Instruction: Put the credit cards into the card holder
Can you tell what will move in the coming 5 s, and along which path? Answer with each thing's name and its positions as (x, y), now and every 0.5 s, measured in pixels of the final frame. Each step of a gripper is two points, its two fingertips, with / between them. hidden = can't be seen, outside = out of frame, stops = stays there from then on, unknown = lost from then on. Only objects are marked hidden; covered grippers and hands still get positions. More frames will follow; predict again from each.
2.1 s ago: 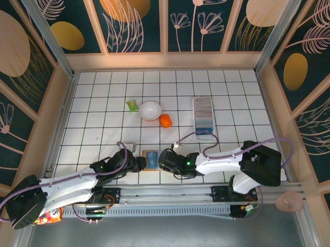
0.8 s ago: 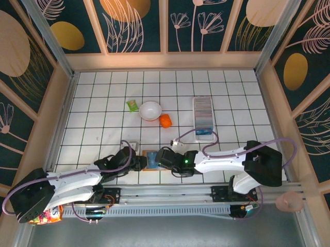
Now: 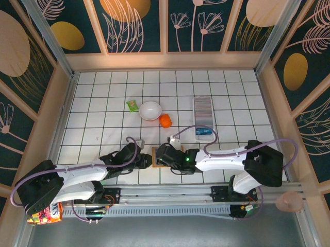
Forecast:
robot's left gripper: (147, 159)/(151, 159) (139, 154)/(147, 153) (143, 149)/(152, 148) (147, 146)/(155, 144) (148, 146)/(156, 144) (148, 147)/(156, 145) (150, 147)/(157, 146) (151, 148)/(157, 147) stops
robot's right gripper: (162, 156)/(162, 156) (155, 153)/(163, 154) (159, 132)/(168, 129) (199, 115)/(205, 102) (201, 126)/(202, 112) (199, 131)/(199, 118) (201, 132)/(200, 121) (201, 129)/(201, 124) stops

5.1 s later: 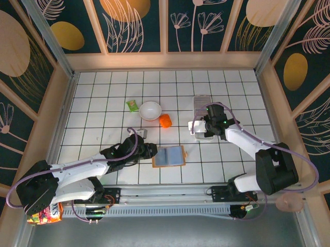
blue credit card: hidden hidden hidden hidden hidden (183, 128) (178, 141) (173, 151) (172, 152) (170, 154) (169, 155)
robot's left gripper: (153, 148)/(156, 148) (153, 148)/(156, 148) (153, 147)/(155, 147) (151, 145)/(153, 144) (152, 143)/(154, 142) (152, 143)/(153, 143) (152, 147)/(155, 146) (152, 152)/(157, 151) (153, 153)/(155, 153) (151, 157)/(153, 156) (151, 157)/(153, 157)
robot's right gripper: (202, 126)/(202, 123) (203, 127)/(202, 127) (201, 129)/(201, 129) (195, 126)/(195, 126) (191, 119)/(191, 119) (185, 125)/(185, 125) (181, 138)/(181, 138) (173, 150)/(173, 150) (173, 150)/(173, 150) (171, 150)/(171, 150) (170, 152)/(170, 152)

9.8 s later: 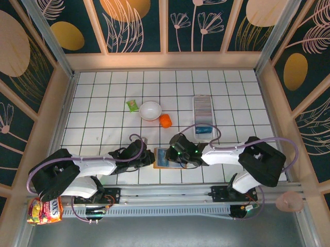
robot's left gripper: (153, 158)/(154, 158) (153, 158)/(154, 158) (153, 159)/(154, 158) (153, 159)/(154, 159) (153, 159)/(154, 159) (153, 159)/(154, 159) (144, 157)/(147, 156) (131, 154)/(138, 151) (133, 150)/(142, 147) (136, 148)/(149, 145) (138, 146)/(151, 144)
robot's right gripper: (168, 156)/(169, 156) (165, 154)/(168, 155) (173, 159)/(181, 161) (169, 158)/(177, 160) (165, 156)/(173, 159) (160, 155)/(168, 157) (154, 153)/(162, 156) (140, 143)/(147, 144) (170, 116)/(181, 106) (204, 123)/(207, 110) (203, 127)/(202, 114)

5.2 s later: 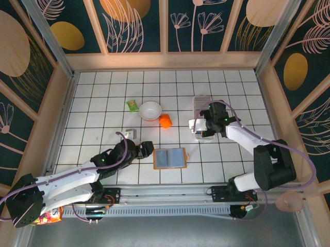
blue credit card: (204, 130) hidden hidden hidden hidden hidden hidden (172, 153) stops
robot's left gripper: (139, 145)/(151, 144) (140, 146)/(151, 144) (140, 147)/(151, 145) (141, 148)/(151, 146) (141, 149)/(151, 148) (142, 149)/(152, 148) (145, 152)/(151, 151) (150, 155)/(152, 155) (152, 157)/(154, 156) (153, 159)/(155, 158) (153, 159)/(155, 159)
robot's right gripper: (202, 130)/(200, 117) (202, 131)/(200, 119) (202, 129)/(201, 123) (203, 128)/(202, 123) (204, 125)/(203, 123) (200, 129)/(200, 129) (179, 125)/(179, 125) (172, 150)/(172, 150) stops

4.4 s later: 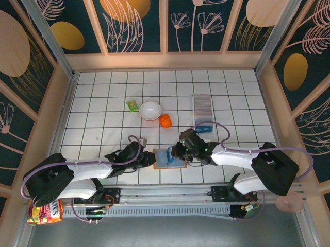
blue credit card: (171, 154) (170, 155) (170, 155) (170, 155) (169, 156) (169, 157) (169, 158) (170, 159) (167, 158) (166, 159) (163, 159)
robot's right gripper: (172, 153)/(172, 153) (173, 152)/(173, 152) (172, 152)/(172, 152) (171, 154)/(171, 154) (171, 155)/(171, 155) (169, 155)/(169, 155) (168, 156)/(168, 156) (168, 156)/(172, 158) (169, 157)/(169, 157) (168, 156)/(173, 157) (165, 158)/(169, 159)

